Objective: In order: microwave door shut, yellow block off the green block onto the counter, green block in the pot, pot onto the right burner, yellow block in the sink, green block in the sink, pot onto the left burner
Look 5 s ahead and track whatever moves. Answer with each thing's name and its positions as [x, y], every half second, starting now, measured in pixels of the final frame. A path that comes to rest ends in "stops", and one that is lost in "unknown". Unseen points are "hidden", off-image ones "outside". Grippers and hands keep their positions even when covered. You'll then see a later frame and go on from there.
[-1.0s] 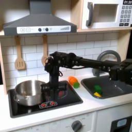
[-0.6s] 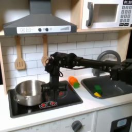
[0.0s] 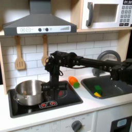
stainless steel pot: [31, 93] [30, 93] [28, 92] [26, 92] stops
gripper: [54, 96] [53, 90] [47, 90] [43, 91] [48, 92] [52, 95] [53, 97] [53, 97] [52, 99] [53, 100] [53, 101]

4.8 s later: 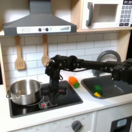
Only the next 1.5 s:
gripper: [53, 101] [53, 101] [53, 102] [54, 97]

